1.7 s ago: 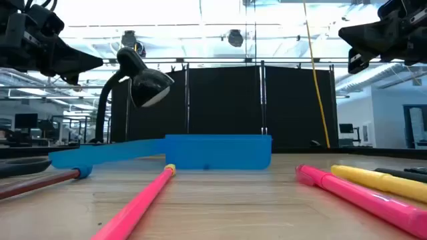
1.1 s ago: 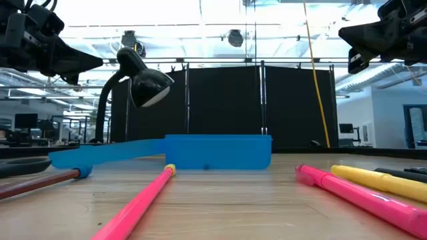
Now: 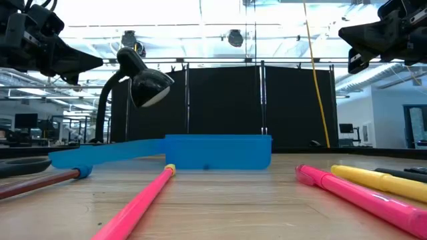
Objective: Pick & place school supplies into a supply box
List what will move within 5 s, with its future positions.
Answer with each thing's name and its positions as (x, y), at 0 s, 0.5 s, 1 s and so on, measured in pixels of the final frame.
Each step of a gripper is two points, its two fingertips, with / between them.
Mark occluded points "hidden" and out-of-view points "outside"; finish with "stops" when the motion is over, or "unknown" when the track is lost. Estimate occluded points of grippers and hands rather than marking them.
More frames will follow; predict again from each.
robot's left gripper: (103, 63)/(102, 62) (103, 63)/(102, 62) (103, 63)/(102, 62) (103, 63)/(102, 62) (103, 63)/(102, 62) (103, 60)/(103, 59) (102, 57)/(101, 57) (110, 30)/(110, 30) (86, 67)/(86, 66) (3, 43)/(3, 43) (26, 107)/(35, 106)
robot's right gripper: (341, 34)/(341, 34) (341, 33)/(341, 33) (341, 33)/(341, 33) (341, 33)/(341, 33) (341, 33)/(341, 33) (341, 33)/(341, 33) (340, 30)/(340, 30) (340, 30)/(340, 30) (339, 33)/(339, 33) (338, 50)/(338, 50) (338, 43)/(338, 43)

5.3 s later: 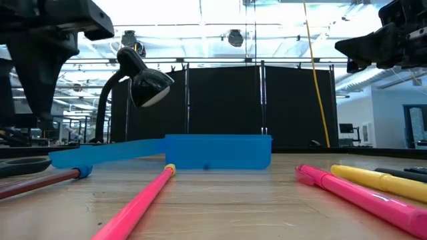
black-handled scissors: (19, 167) (19, 167) (19, 167) (19, 167) (19, 167) (19, 167) (19, 167) (21, 167) (42, 136) (120, 77) (211, 75)
robot's left gripper: (7, 129)/(42, 124) outside/(37, 137) outside/(15, 168) outside/(12, 188) outside/(17, 197) outside/(19, 212) (8, 203)/(25, 207) (15, 181)/(27, 181) (59, 145)/(67, 142) (182, 68)/(187, 63) (223, 81)/(228, 77)
robot's right gripper: (337, 48)/(337, 48) (336, 45)/(336, 45) (336, 41)/(336, 41) (337, 40)/(337, 40) (337, 39)/(337, 39) (337, 36)/(337, 36) (337, 36)/(337, 36) (337, 37)/(337, 37) stops

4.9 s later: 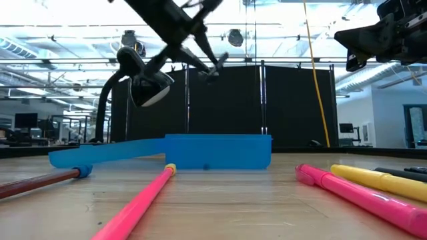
black-handled scissors: (211, 71) (211, 90) (211, 108) (211, 126) hidden hidden hidden hidden hidden hidden hidden
robot's left gripper: (218, 76)/(223, 71) (234, 110)/(239, 108) (224, 126)/(230, 125) (210, 133)/(217, 132) (209, 158)/(216, 158) (209, 159)/(217, 159) (205, 148)/(225, 148) (205, 45)/(215, 39) outside (114, 28)/(114, 28) (108, 61)/(108, 61)
robot's right gripper: (336, 39)/(336, 39) (335, 41)/(335, 41) (335, 41)/(335, 41) (335, 41)/(335, 41) (335, 40)/(335, 40) (335, 40)/(335, 40) (335, 40)/(335, 40) (335, 43)/(335, 43) (334, 60)/(334, 60) (332, 58)/(332, 58) (328, 63)/(328, 63)

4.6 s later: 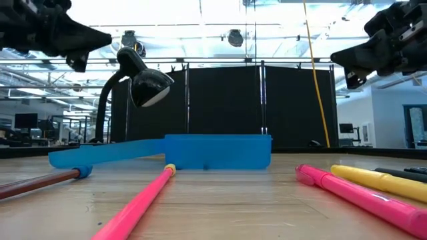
robot's left gripper: (112, 36)/(112, 36) (106, 71)/(105, 71) (110, 86)/(110, 86) (108, 102)/(108, 101) (110, 97)/(110, 96) (113, 89)/(113, 89) stops
robot's right gripper: (332, 61)/(332, 61) (327, 66)/(327, 66) (325, 32)/(325, 32) outside outside outside outside outside outside outside outside

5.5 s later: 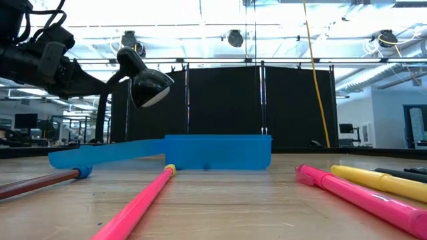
black marker: hidden hidden (304, 47) (228, 72) (218, 126) hidden hidden hidden hidden hidden hidden
robot's left gripper: (113, 89)/(113, 88) (113, 90)/(112, 89) (112, 89)/(112, 88) (112, 89)/(112, 88) (111, 93)/(111, 92) (111, 93)/(111, 92) (111, 95)/(110, 94) (110, 97)/(110, 97) (107, 101)/(106, 100) (106, 103)/(105, 102) (109, 102)/(108, 101)
robot's right gripper: outside outside (330, 54)/(332, 57) (226, 72)/(228, 74) (217, 128)/(219, 129) (222, 149)/(225, 151) (219, 147)/(225, 151) (215, 138)/(225, 144) (226, 3)/(230, 15) (301, 34)/(302, 36) (317, 67)/(317, 67)

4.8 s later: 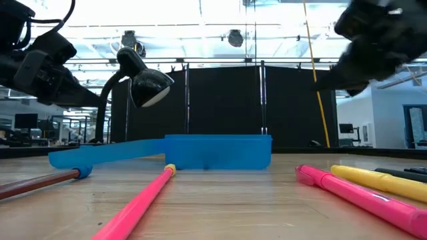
brown pencil with blue cap: (41, 182) (41, 182) (41, 182) (41, 182) (41, 182) (41, 182) (41, 182) (41, 182) (40, 180) (39, 178) (48, 153)
robot's left gripper: (107, 103)/(106, 102) (108, 102)/(109, 101) (108, 103)/(109, 102) (107, 84)/(107, 84) (41, 87)/(42, 87) (66, 119)/(76, 116) (73, 126)/(115, 115) (69, 167)/(112, 163) (64, 181)/(108, 178) (76, 181)/(92, 180) (91, 177)/(96, 177)
robot's right gripper: (310, 84)/(310, 84) (311, 65)/(311, 65) (334, 56)/(334, 56) (333, 63)/(333, 63) (333, 66)/(333, 66) (332, 52)/(332, 52) (332, 56)/(332, 56) stops

